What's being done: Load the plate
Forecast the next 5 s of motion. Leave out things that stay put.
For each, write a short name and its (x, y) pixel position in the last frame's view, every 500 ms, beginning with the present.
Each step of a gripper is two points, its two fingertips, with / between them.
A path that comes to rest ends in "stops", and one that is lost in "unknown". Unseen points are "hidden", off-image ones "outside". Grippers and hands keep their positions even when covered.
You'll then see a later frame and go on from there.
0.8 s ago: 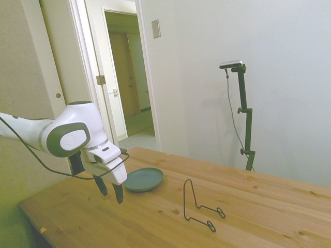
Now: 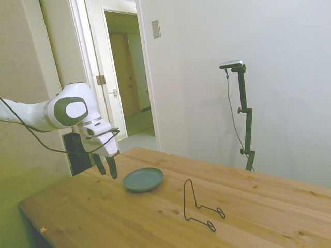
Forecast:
gripper: (114, 176)/(104, 172) (123, 164)/(114, 164) (130, 162)/(123, 163) (133, 167)/(125, 167) (133, 172)/(125, 172) (134, 174)/(126, 174) (136, 175)/(128, 176) (136, 176)/(130, 177) (135, 178)/(132, 178) (133, 176)/(133, 176) (125, 160)/(125, 160)

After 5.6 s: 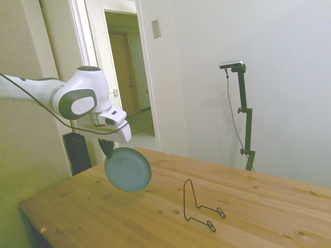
teal plate: (128, 169) (137, 171) (154, 162) (169, 158) (181, 168) (187, 176) (192, 186) (193, 192) stops
gripper: (110, 155)/(110, 155) (119, 156)/(119, 156) (134, 145)/(134, 145) (148, 144)/(148, 144) (161, 150)/(161, 150) (168, 159)/(168, 159) (174, 169)/(174, 169) (175, 175)/(175, 175) (176, 176)/(176, 176) (176, 176)/(176, 176) (179, 170)/(173, 168)

